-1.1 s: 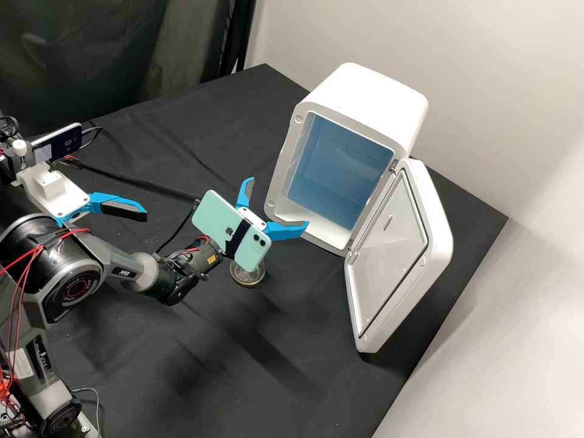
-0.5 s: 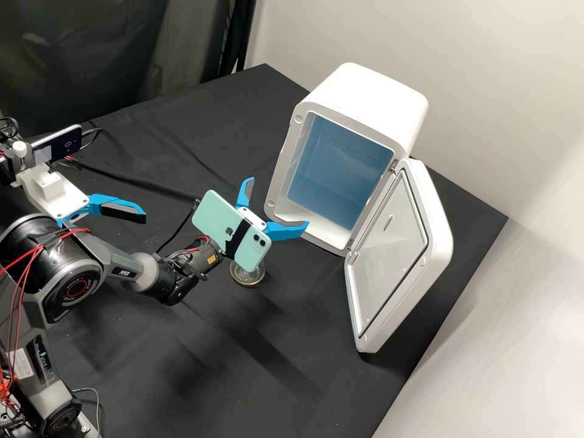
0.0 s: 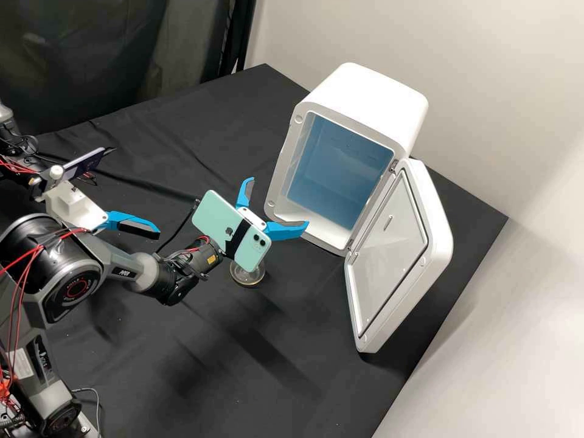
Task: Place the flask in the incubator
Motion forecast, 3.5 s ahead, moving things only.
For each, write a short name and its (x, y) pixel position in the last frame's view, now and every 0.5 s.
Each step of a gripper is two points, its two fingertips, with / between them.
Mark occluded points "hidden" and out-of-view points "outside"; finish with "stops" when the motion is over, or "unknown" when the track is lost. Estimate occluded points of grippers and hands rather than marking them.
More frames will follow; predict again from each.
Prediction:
left gripper: (160, 235)/(98, 279) (179, 214)/(123, 256) (191, 201)/(148, 245) (198, 181)/(168, 224) (199, 172)/(168, 213) (200, 162)/(169, 203) (197, 172)/(162, 212) (194, 182)/(156, 221)

